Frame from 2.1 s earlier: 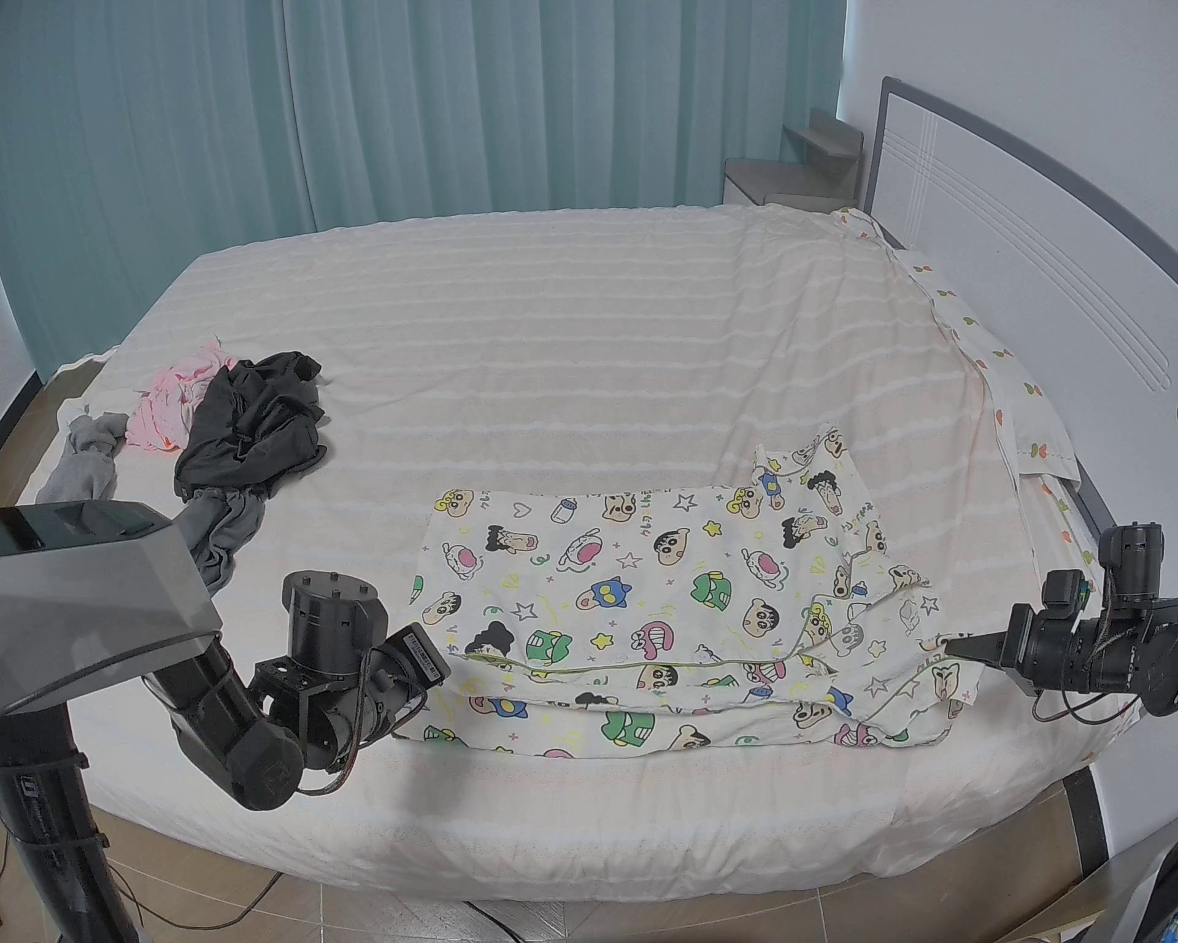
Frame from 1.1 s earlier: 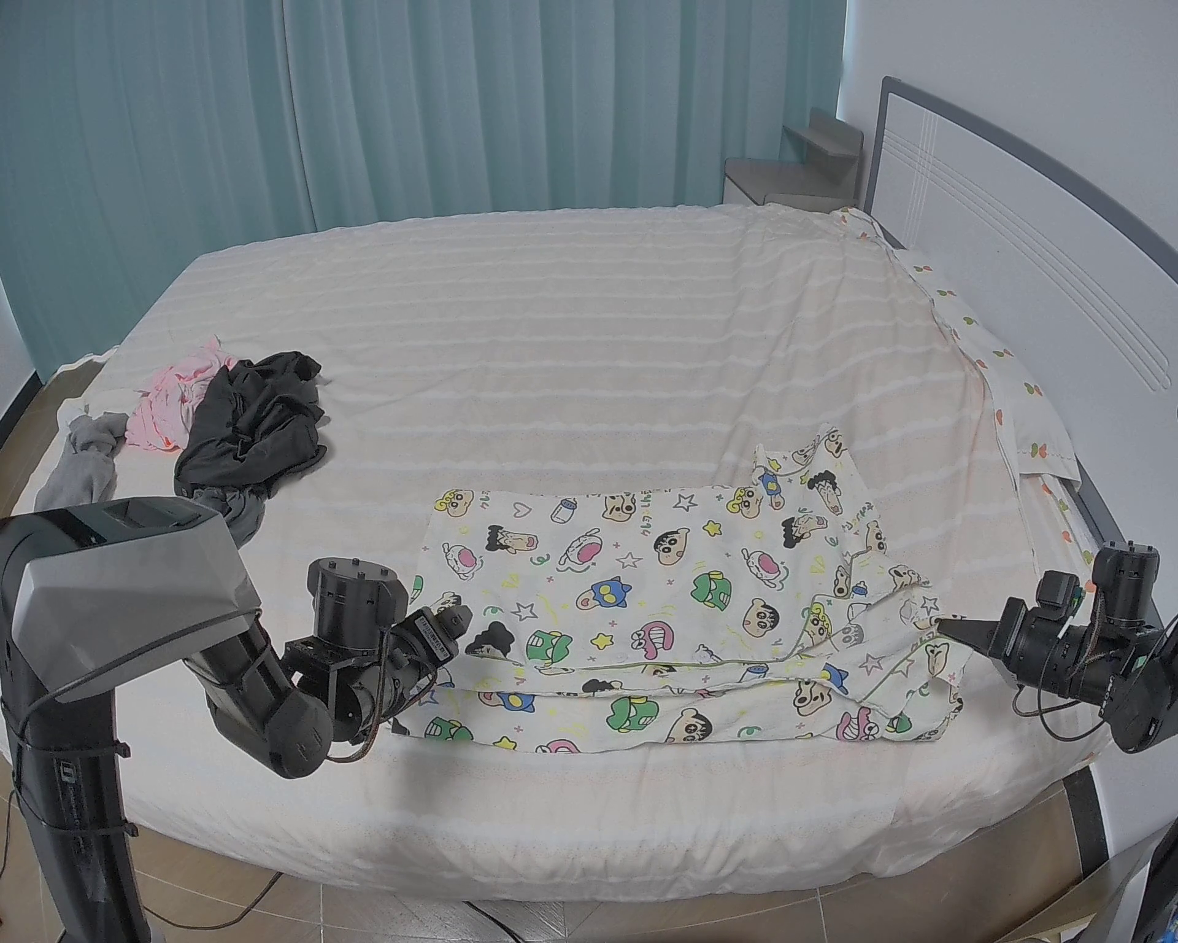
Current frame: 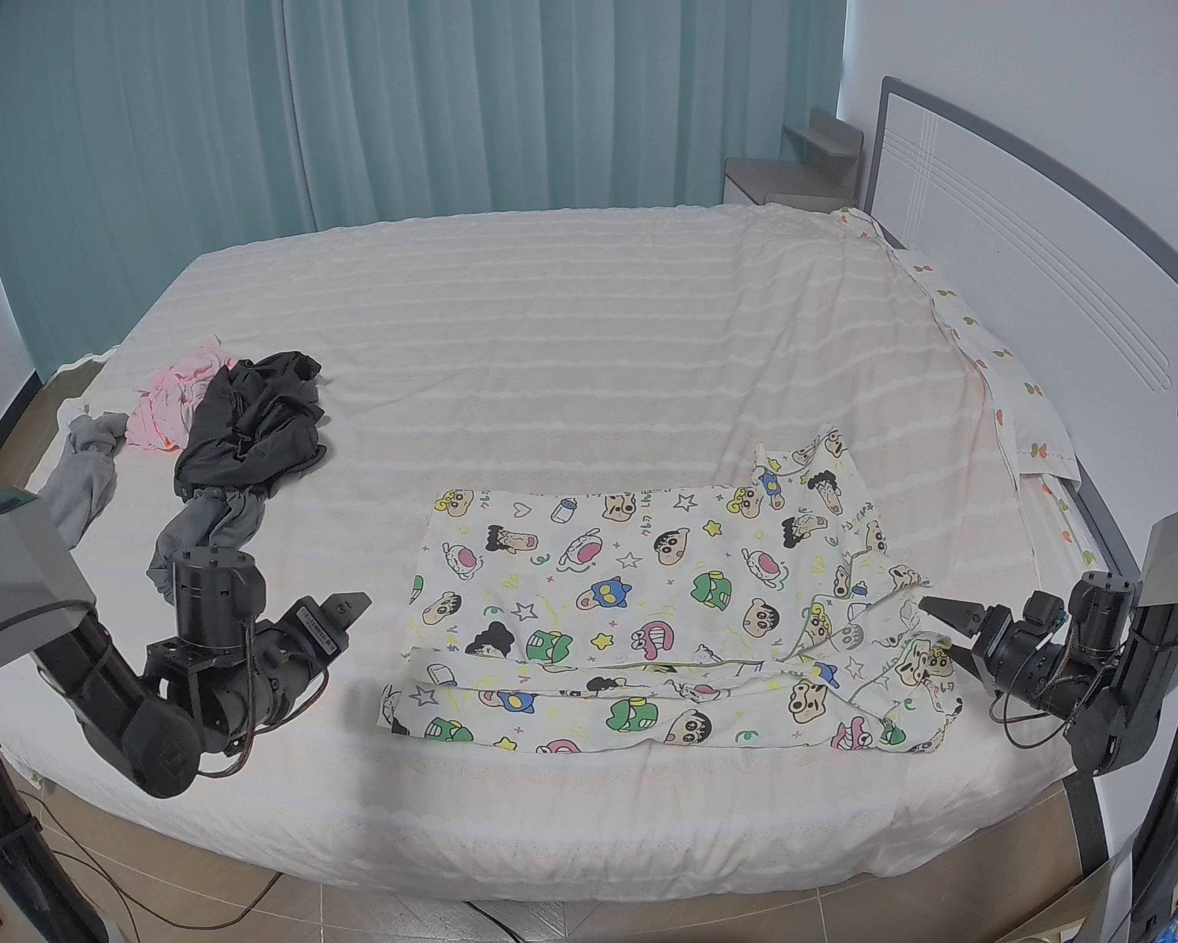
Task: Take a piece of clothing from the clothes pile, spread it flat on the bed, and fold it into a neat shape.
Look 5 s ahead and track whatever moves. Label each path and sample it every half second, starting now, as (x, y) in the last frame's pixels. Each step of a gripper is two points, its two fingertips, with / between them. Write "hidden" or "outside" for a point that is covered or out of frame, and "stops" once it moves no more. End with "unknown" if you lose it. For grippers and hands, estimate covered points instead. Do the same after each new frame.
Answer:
robot's left gripper: (302, 658)/(360, 599) (290, 695)/(338, 629) (292, 698)/(331, 625) (292, 703)/(330, 630) (296, 708)/(336, 636) (301, 715)/(342, 644) (306, 720)/(349, 651) stops
robot's right gripper: (926, 595)/(949, 638) (972, 577)/(989, 632) (911, 614)/(925, 686) (915, 661)/(954, 699) (916, 706)/(962, 707) (898, 719)/(940, 712) (893, 730)/(935, 723) (899, 722)/(923, 718) (924, 716)/(925, 716) (938, 703)/(940, 703) (941, 701)/(943, 700)

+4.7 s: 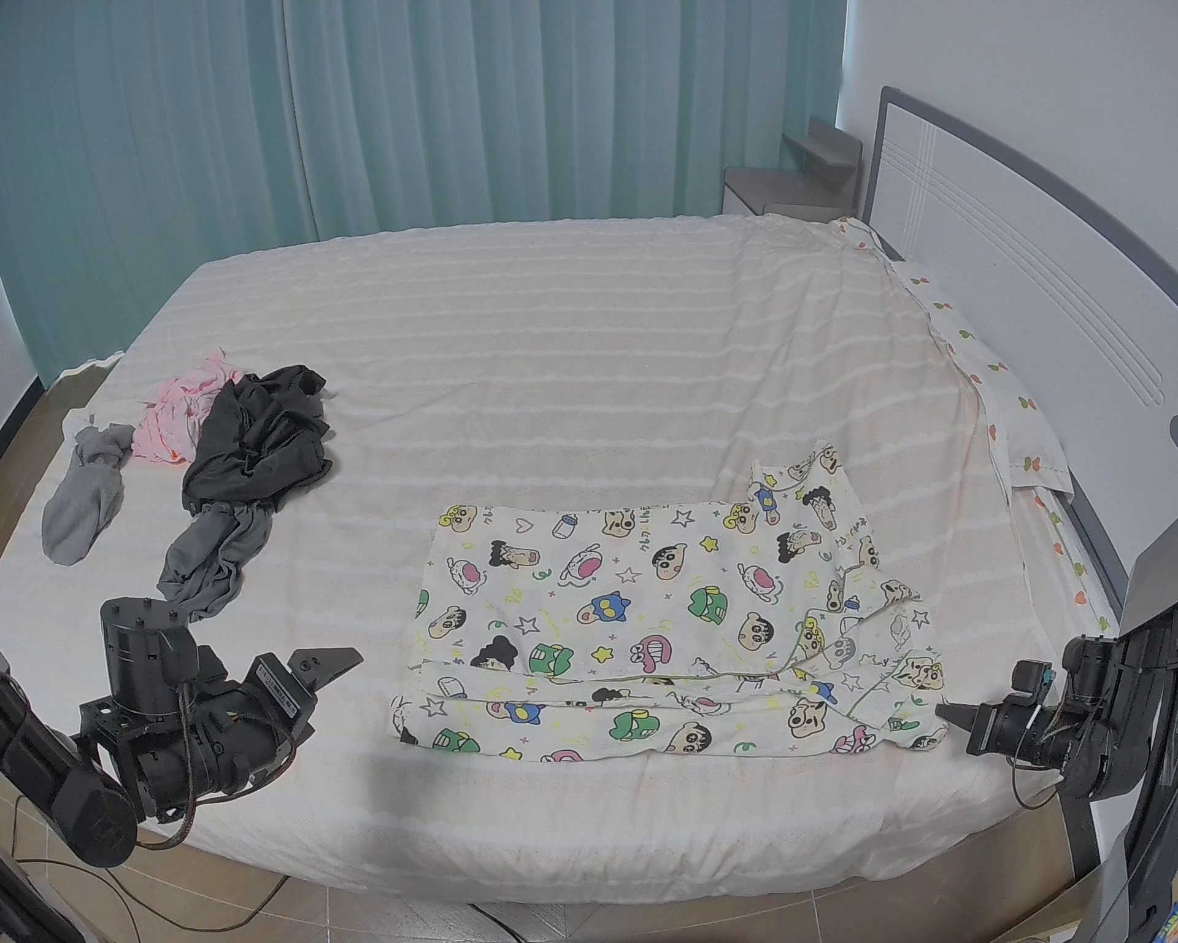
robot's left gripper: (309, 725)/(352, 655) (310, 728)/(353, 659) (312, 729)/(357, 661) (313, 732)/(358, 664) (315, 733)/(360, 665) (317, 734)/(363, 667) (323, 743)/(370, 677) (364, 712)/(421, 648) (456, 729)/(529, 673) (467, 721)/(538, 669) (484, 685)/(503, 671)
robot's right gripper: (940, 702)/(942, 702) (943, 702)/(944, 702) (961, 676)/(963, 676) (925, 707)/(965, 705) (954, 632)/(998, 648) (895, 625)/(945, 627) (868, 639)/(919, 634) (892, 596)/(938, 608) (899, 594)/(939, 615) (891, 613)/(934, 630) (889, 620)/(933, 636)

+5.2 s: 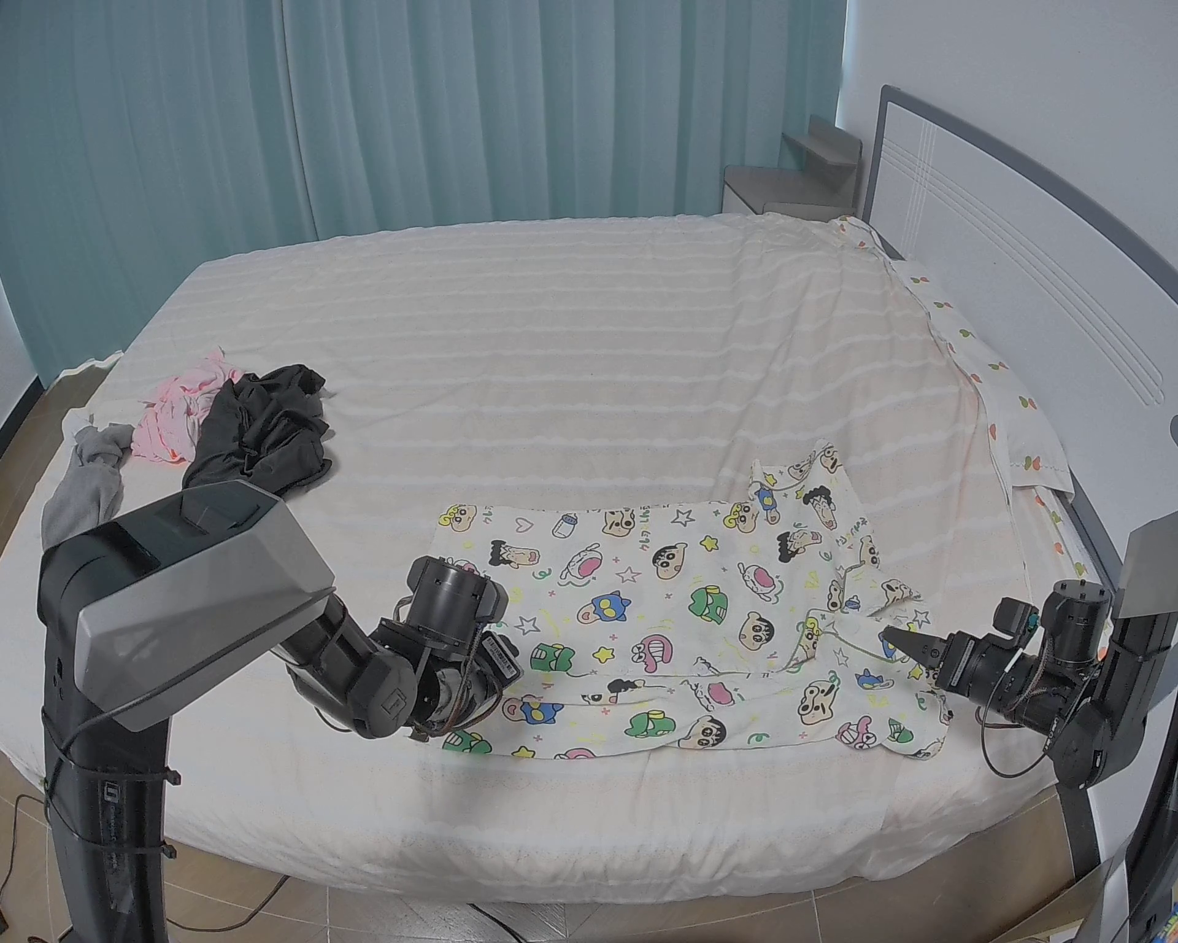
robot's left gripper: (485, 678)/(488, 676) (452, 651)/(455, 649) (439, 630)/(441, 628) (444, 623)/(447, 621) (459, 629)/(462, 628) (461, 635)/(464, 633) (460, 639)/(462, 637) (462, 638)/(464, 637) stops
robot's right gripper: (887, 624)/(931, 639) (883, 630)/(927, 645) (883, 629)/(927, 643) (865, 614)/(908, 632) (838, 628)/(882, 635) (854, 620)/(899, 626) (863, 632)/(907, 639) (866, 637)/(874, 638) (880, 618)/(882, 619) (896, 589)/(898, 589) (901, 563)/(903, 563)

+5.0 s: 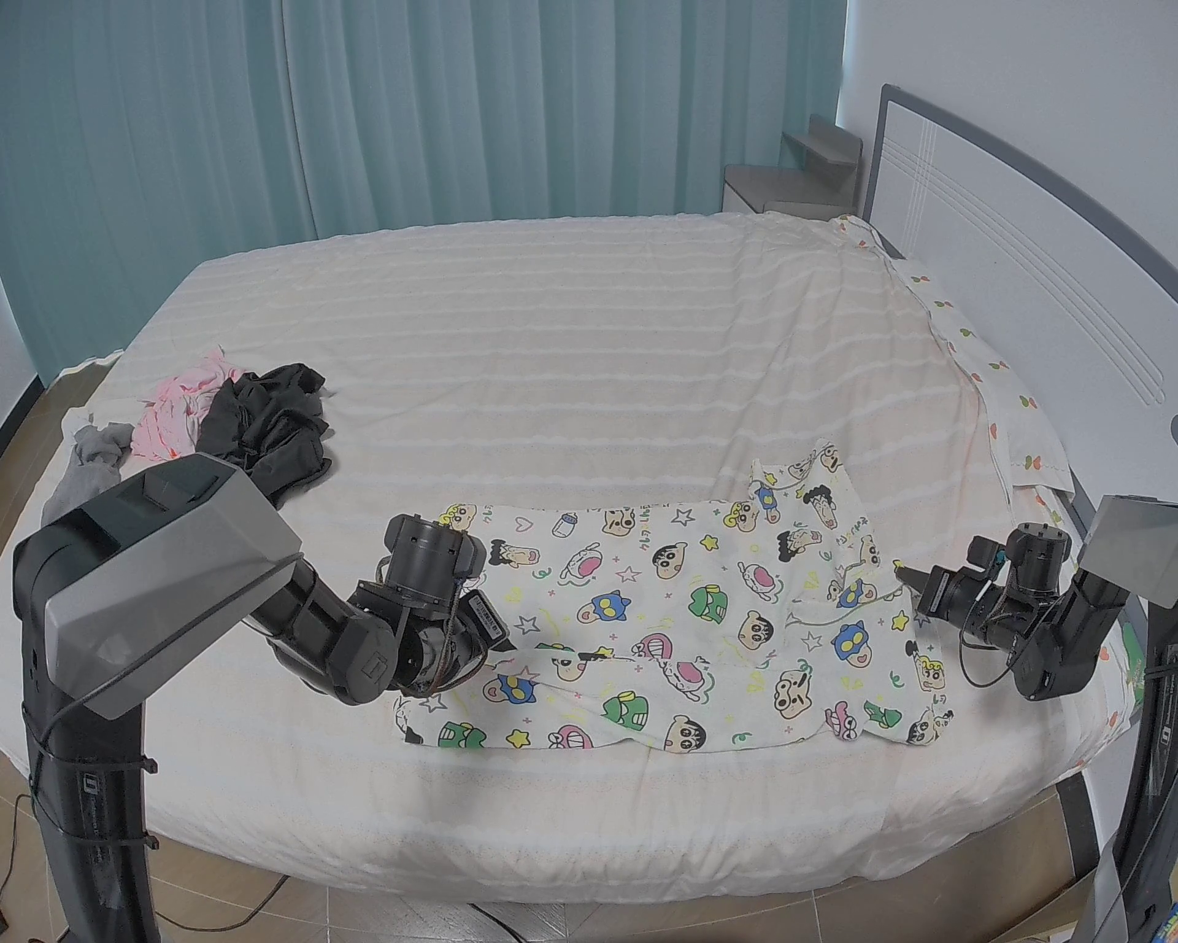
robot's left gripper: (470, 635)/(473, 632) (470, 625)/(473, 623) (462, 634)/(465, 632) (459, 637)/(462, 635) (457, 639)/(460, 637) (424, 659)/(489, 615) (389, 664)/(459, 619) (394, 670)/(472, 657) (405, 668)/(481, 669) (438, 685)/(453, 686) (430, 706)/(433, 706)
robot's right gripper: (901, 563)/(903, 563) (900, 554)/(902, 555) (905, 538)/(907, 538) (904, 531)/(906, 532) (893, 526)/(895, 527) stops

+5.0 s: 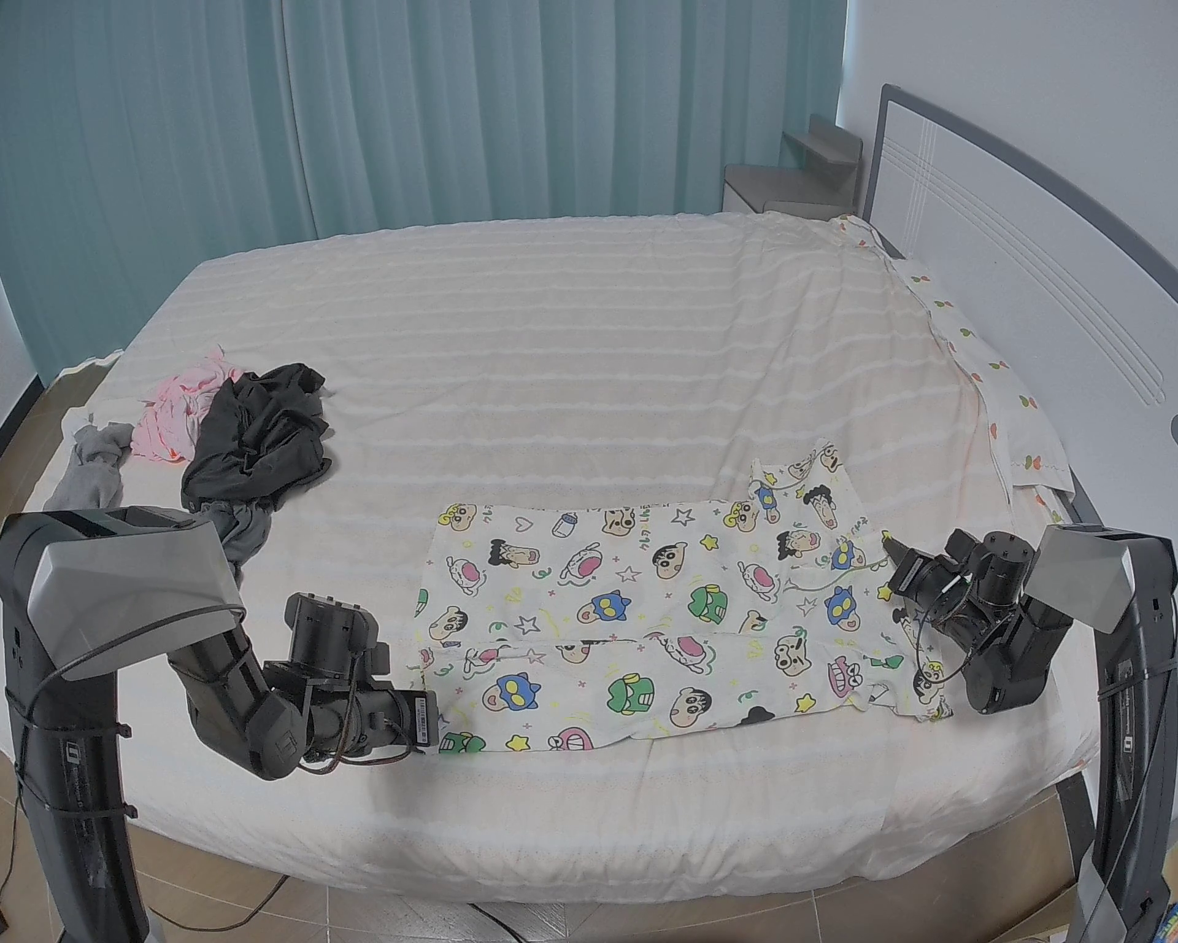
robot's left gripper: (430, 706)/(433, 706) (416, 712)/(419, 712) (388, 711)/(450, 712) (371, 707)/(442, 688) (365, 744)/(436, 726) (395, 772)/(467, 749) (409, 789)/(483, 767) stops
robot's right gripper: (889, 534)/(891, 535) (889, 534)/(891, 535) (889, 533)/(891, 534) (890, 531)/(892, 532) (877, 556)/(879, 557) (886, 548)/(888, 549) (881, 597)/(882, 597) (883, 656)/(884, 656) (880, 704)/(886, 701) (880, 693)/(922, 674) (882, 636)/(928, 632)

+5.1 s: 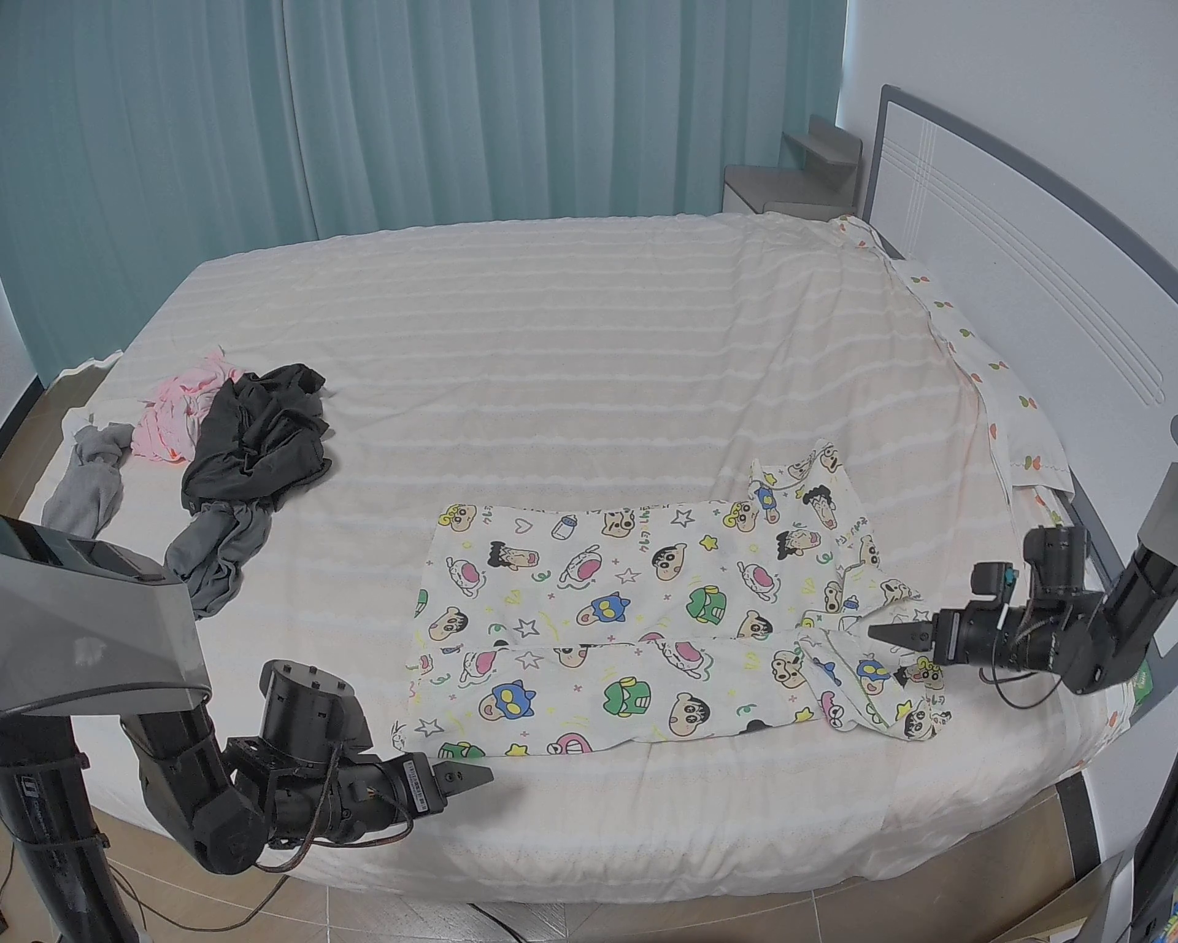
robot's left gripper: (413, 796)/(486, 771) (414, 796)/(486, 772) (415, 799)/(488, 775) (415, 799)/(488, 775) (417, 802)/(490, 779) (417, 803)/(491, 779) (417, 803)/(491, 780) (418, 802)/(491, 779) (417, 803)/(491, 780) (420, 803)/(493, 779) (434, 776)/(494, 747)
robot's right gripper: (870, 622)/(917, 620) (806, 632)/(858, 631) (808, 644)/(861, 644) (805, 639)/(858, 654) (836, 639)/(845, 644) (840, 637)/(843, 638) (826, 609)/(829, 609) (805, 677)/(817, 674) (772, 712)/(829, 694) (840, 718)/(895, 710) (881, 689)/(925, 703)

